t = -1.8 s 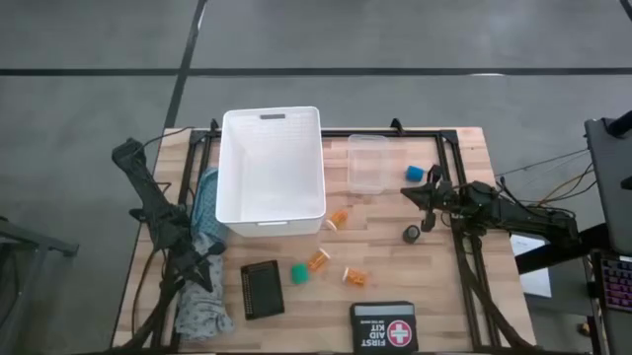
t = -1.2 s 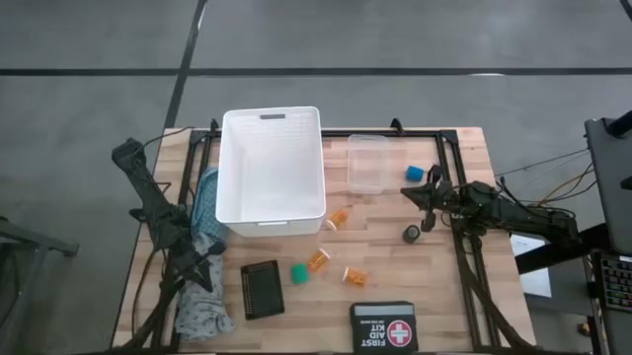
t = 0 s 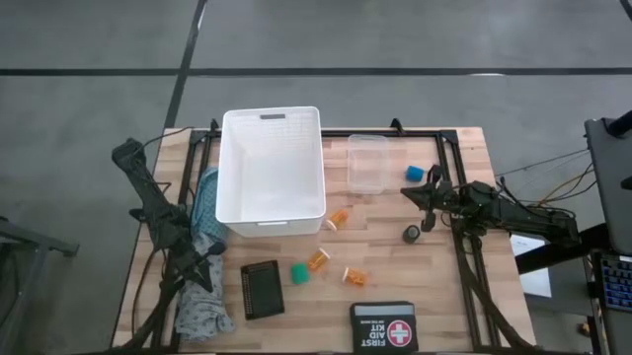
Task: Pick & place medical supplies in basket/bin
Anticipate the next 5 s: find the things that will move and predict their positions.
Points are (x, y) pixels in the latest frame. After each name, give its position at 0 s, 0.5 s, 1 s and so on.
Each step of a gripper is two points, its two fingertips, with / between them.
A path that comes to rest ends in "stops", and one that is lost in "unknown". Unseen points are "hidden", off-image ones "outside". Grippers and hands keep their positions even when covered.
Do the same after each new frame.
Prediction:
robot's right gripper: (400, 191)/(400, 191) (400, 191)/(400, 191) (400, 191)/(400, 191) (403, 187)/(403, 187) (414, 176)/(414, 176) (396, 175)/(396, 175) (395, 180)/(395, 180) (390, 181)/(390, 181) (399, 192)/(399, 192) (410, 204)/(411, 199) (412, 220)/(415, 212)

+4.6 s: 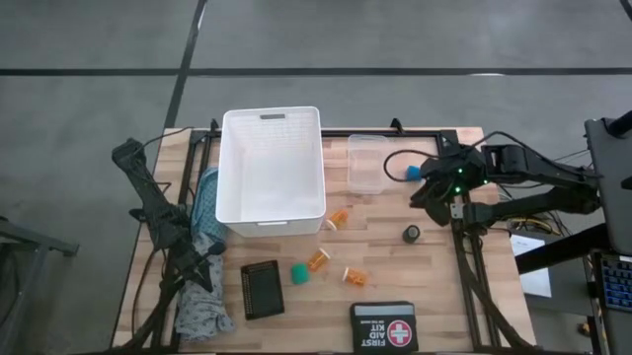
robot's right gripper: (411, 207)/(412, 202) (412, 223)/(416, 214) (415, 232)/(422, 218) (415, 242)/(424, 225) (409, 243)/(417, 226) (407, 240)/(415, 223) (406, 242)/(413, 225) (404, 247)/(409, 230) (406, 251)/(411, 234) (409, 254)/(414, 237) (404, 252)/(408, 236)

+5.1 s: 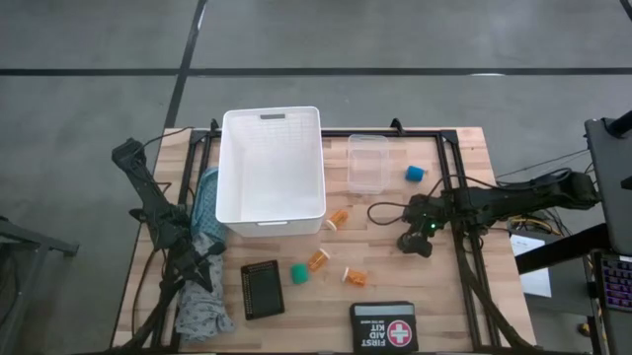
black bandage roll: (405, 243) (405, 240) (402, 237) (394, 232) (381, 211) (370, 184) (361, 158) (362, 148) (364, 145) (373, 158) (374, 161)
robot's right gripper: (404, 252)/(408, 235) (405, 251)/(408, 237) (402, 247)/(404, 237) (397, 243)/(399, 234) (381, 219)/(384, 209) (367, 184)/(373, 176) (359, 162)/(367, 157) (359, 155)/(368, 150) (360, 149)/(370, 145) stops

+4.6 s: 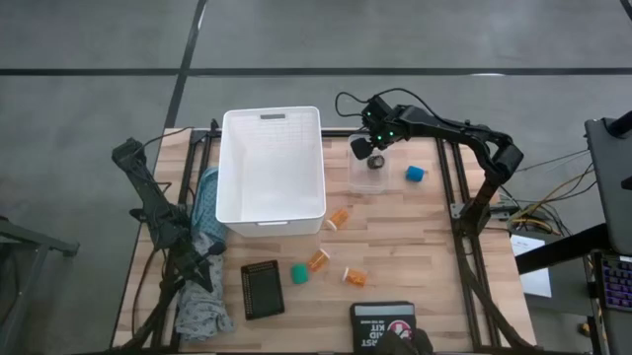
robot's right gripper: (361, 152)/(372, 147) (366, 150)/(377, 145) (399, 153)/(414, 144) (418, 175)/(429, 162) (410, 179)/(419, 165) (413, 178)/(423, 165) (410, 178)/(421, 165) (408, 183)/(418, 170) (408, 181)/(419, 169) (406, 181)/(416, 170) (408, 179)/(414, 172)

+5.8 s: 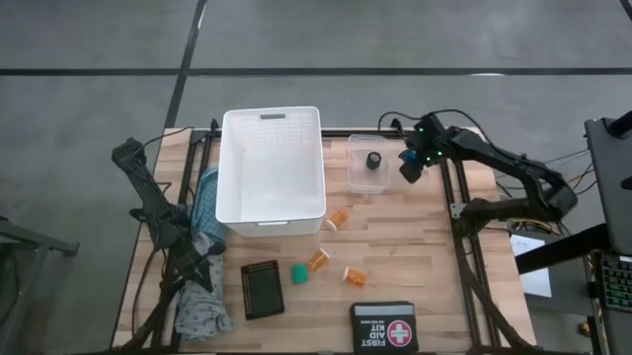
blue bandage roll: (408, 157) (395, 154) (383, 155) (373, 165) (370, 159) (368, 162) (367, 165) (365, 171) (363, 175) stops
robot's right gripper: (406, 167)/(412, 160) (391, 156)/(396, 151) (378, 166)/(381, 160) (370, 178)/(374, 172) (369, 169)/(373, 162) (366, 176)/(370, 169) (368, 175)/(374, 169) (367, 180)/(373, 174) (365, 181)/(372, 173) stops

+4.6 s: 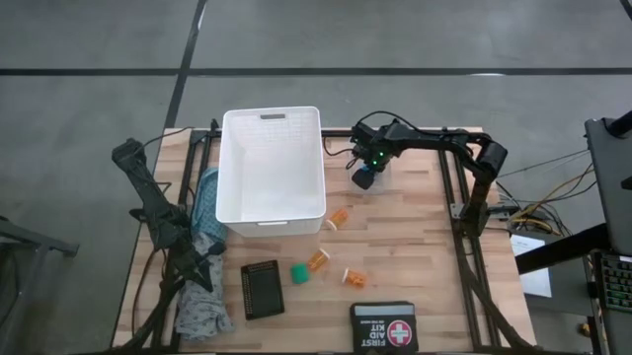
robot's right gripper: (363, 181)/(372, 171) (362, 181)/(371, 171) (362, 170)/(371, 159) (364, 167)/(372, 152) (362, 177)/(368, 160) (370, 184)/(373, 164) (387, 195)/(387, 173) stops

